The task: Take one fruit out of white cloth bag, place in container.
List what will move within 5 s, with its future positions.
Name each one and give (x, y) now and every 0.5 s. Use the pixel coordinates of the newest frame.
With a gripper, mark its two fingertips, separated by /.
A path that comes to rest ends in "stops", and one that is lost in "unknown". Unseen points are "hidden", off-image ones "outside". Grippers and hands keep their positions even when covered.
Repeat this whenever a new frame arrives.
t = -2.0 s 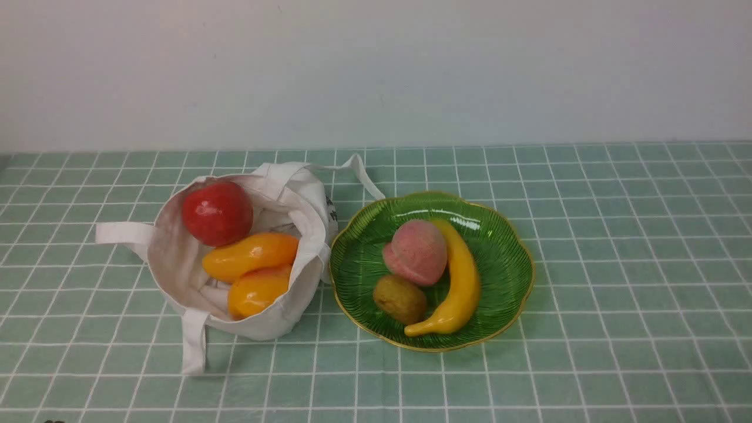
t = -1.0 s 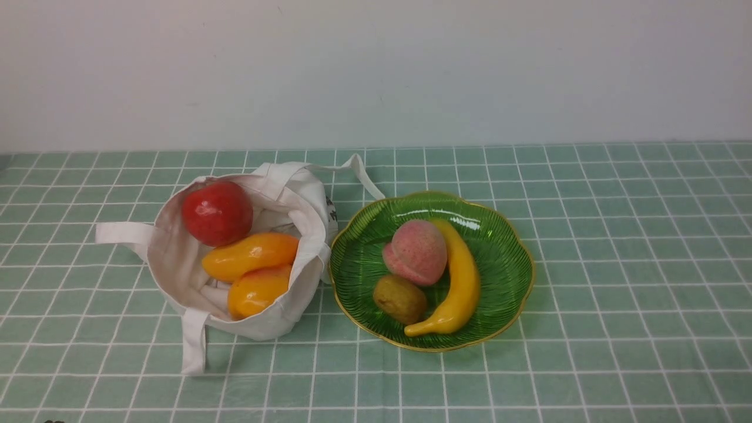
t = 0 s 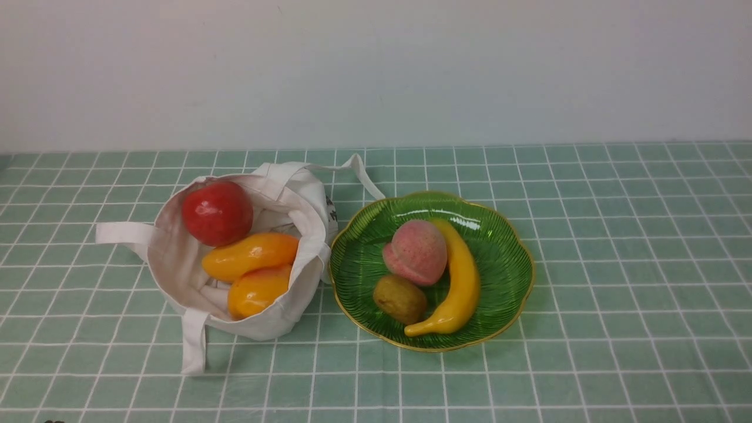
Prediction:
red apple: (217, 213) (217, 213) (217, 213) (217, 213) (217, 213) (217, 213) (222, 213) (229, 208) (232, 198) (239, 208) (242, 209)
robot's left gripper: outside outside (110, 408)/(110, 408) (156, 316)/(156, 316) (174, 259)/(210, 256) (184, 221)/(241, 221) (189, 216)/(244, 217) (203, 240)/(255, 237) (229, 236)/(231, 236) (216, 228)/(231, 227) (208, 207)/(262, 196)

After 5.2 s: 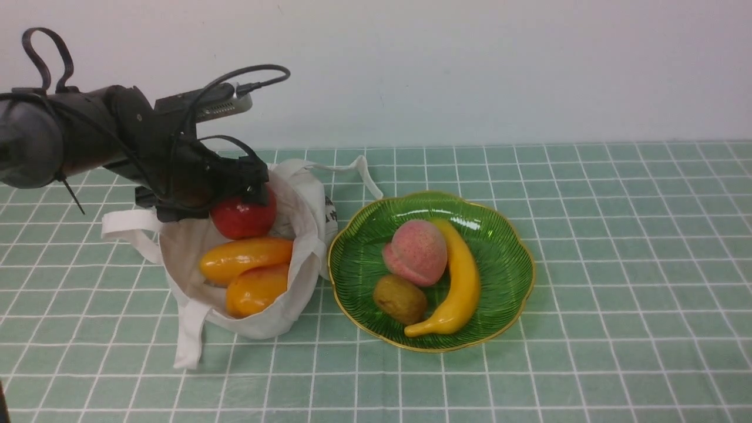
red apple: (243, 209) (239, 199) (274, 187) (360, 209) (406, 245) (432, 265) (440, 272) (439, 269) stops
pink peach: (416, 253) (416, 253) (416, 253) (416, 253) hidden (406, 229) stops
yellow banana: (456, 282) (456, 282) (456, 282) (456, 282) (456, 282) (466, 282) (476, 281) stops
brown kiwi: (401, 300) (401, 300) (401, 300) (400, 300) (400, 301) (393, 308) stops
robot's left gripper: (211, 210)/(264, 199) (219, 212)/(264, 201) (193, 156)/(247, 147) (369, 228)/(419, 236) (388, 241)/(439, 252) (394, 201)/(449, 211) (369, 147)/(378, 151) (158, 165)/(158, 165) (125, 342)/(125, 342) (162, 416)/(162, 416) (143, 380)/(143, 380)

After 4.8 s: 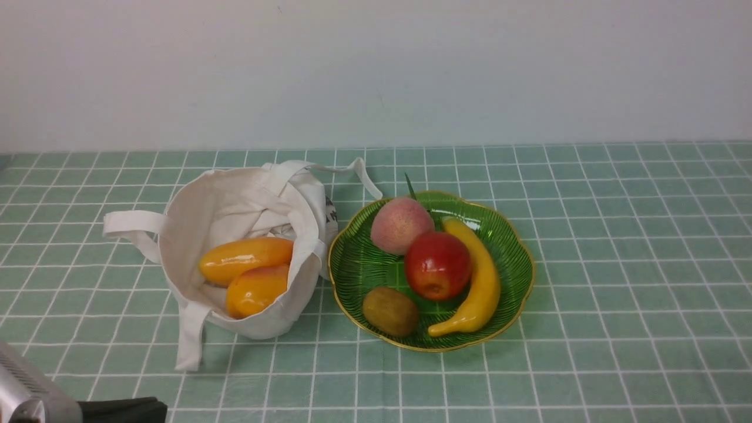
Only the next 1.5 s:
robot's left gripper: (158, 420)/(158, 420) (63, 413)/(63, 413) outside outside

